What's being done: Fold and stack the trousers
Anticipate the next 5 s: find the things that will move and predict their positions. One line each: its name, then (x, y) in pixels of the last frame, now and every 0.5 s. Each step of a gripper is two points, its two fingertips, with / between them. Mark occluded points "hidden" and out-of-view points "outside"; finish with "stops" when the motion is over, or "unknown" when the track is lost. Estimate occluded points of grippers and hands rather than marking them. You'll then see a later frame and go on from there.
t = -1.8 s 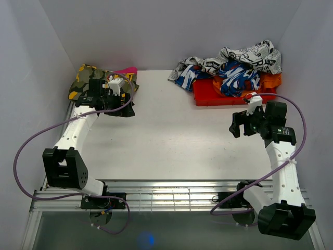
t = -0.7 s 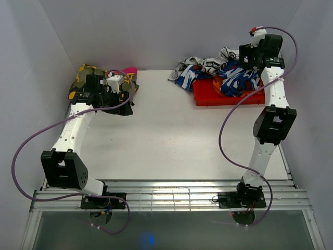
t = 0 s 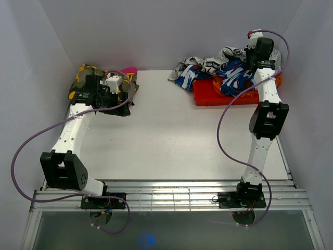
newspaper-print trousers: (234, 59) (233, 50) (229, 45) (182, 69) (149, 106) (159, 134) (174, 145) (174, 145) (166, 146) (161, 147) (159, 147)
robot's left gripper: (115, 111)/(130, 113) (115, 111)/(130, 113) (112, 110)/(127, 111) (98, 95)/(111, 92) (83, 92)/(92, 85) (76, 93)/(86, 88) (103, 110)/(115, 112) (127, 127)/(138, 131) (139, 136)/(143, 137) (130, 144)/(131, 143) (126, 145)/(127, 145)
robot's right gripper: (252, 59)/(253, 59) (269, 20)/(269, 20) outside outside (116, 28)/(116, 28) (139, 64)/(139, 64) (208, 130)/(212, 123) (226, 117)/(234, 101) (178, 128)/(183, 113) (157, 147)/(159, 131) (155, 151)/(155, 137)

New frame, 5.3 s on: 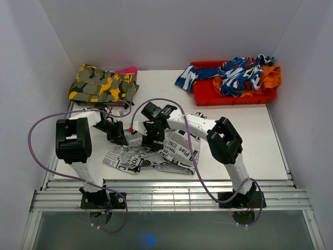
newspaper-print trousers: (159, 147) (158, 146) (158, 142) (167, 143) (168, 149) (169, 150) (169, 150) (169, 147) (171, 144) (173, 144) (176, 142)
robot's left gripper: (125, 145)/(127, 144) (125, 145)/(126, 145) (117, 143)/(117, 143) (105, 140)/(105, 140) (101, 137)/(101, 137) (100, 139)/(102, 139) (102, 141)/(104, 141) (103, 141)/(104, 141) (103, 141)/(103, 141) (96, 135)/(97, 135) (89, 114)/(94, 118)
robot's right gripper: (155, 150)/(155, 138) (154, 143)/(154, 143) (202, 109)/(203, 109) (248, 152)/(249, 151) (241, 142)/(252, 128) (192, 160)/(195, 143) (177, 170)/(181, 157) (185, 159)/(186, 157) (217, 134)/(217, 134) (253, 125)/(253, 125) (254, 118)/(254, 118)

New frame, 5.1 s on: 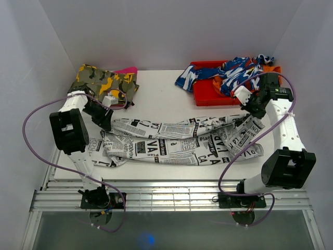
newspaper-print trousers: (176, 142) (184, 129) (172, 147) (174, 146) (169, 136) (165, 128) (169, 144) stops
robot's left gripper: (107, 127)/(111, 130) (104, 99)/(104, 99) (103, 154)/(103, 154) (104, 159)/(104, 159) (97, 102)/(97, 102) (88, 150)/(89, 150) (80, 135)/(87, 141) (77, 132)/(84, 136) (76, 139)/(77, 141) (72, 127)/(75, 132) (79, 142)/(81, 146)
robot's right gripper: (254, 115)/(254, 115) (257, 95)/(257, 95) (251, 150)/(251, 150) (247, 143)/(247, 143) (249, 100)/(249, 100) (251, 158)/(251, 156) (256, 141)/(262, 126) (236, 138)/(239, 126) (239, 147)/(243, 136) (243, 146)/(246, 136) (238, 136)/(242, 126)

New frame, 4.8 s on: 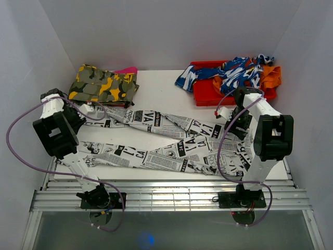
newspaper-print trousers: (169, 144) (169, 144) (169, 137) (168, 142) (167, 143) (164, 144) (164, 144) (165, 146) (166, 148) stops
robot's left gripper: (75, 130)/(77, 134) (78, 143)/(79, 144) (70, 115)/(70, 115) (77, 165)/(77, 165) (59, 144)/(68, 152) (75, 153)/(82, 157) (78, 124)/(86, 129) (95, 121)/(100, 123) (98, 142)/(101, 143) (79, 113)/(86, 117) (87, 126)/(92, 130)
robot's right gripper: (242, 140)/(246, 130) (235, 141)/(239, 132) (240, 148)/(243, 142) (250, 142)/(253, 137) (245, 131)/(249, 124) (243, 163)/(245, 157) (246, 128)/(249, 119) (196, 120)/(200, 110) (184, 123)/(188, 115) (194, 128)/(194, 128) (195, 129)/(195, 129)

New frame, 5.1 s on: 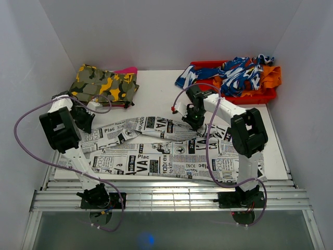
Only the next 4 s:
newspaper-print trousers: (168, 151) (167, 145) (165, 151) (164, 154) (163, 152) (162, 150) (162, 146) stops
robot's left gripper: (91, 132)/(91, 132) (84, 98)/(84, 98) (88, 140)/(88, 140) (71, 113)/(78, 119) (98, 128)/(104, 132) (96, 120)/(96, 120) (85, 114)/(92, 118) (134, 103)/(139, 109) (131, 110)/(136, 115)
robot's right gripper: (195, 129)/(195, 129) (197, 117)/(197, 117) (197, 155)/(197, 150) (196, 148)/(197, 132) (217, 163)/(218, 152) (226, 170)/(225, 161) (219, 155)/(220, 142) (241, 122)/(250, 117) (240, 124)/(250, 127)

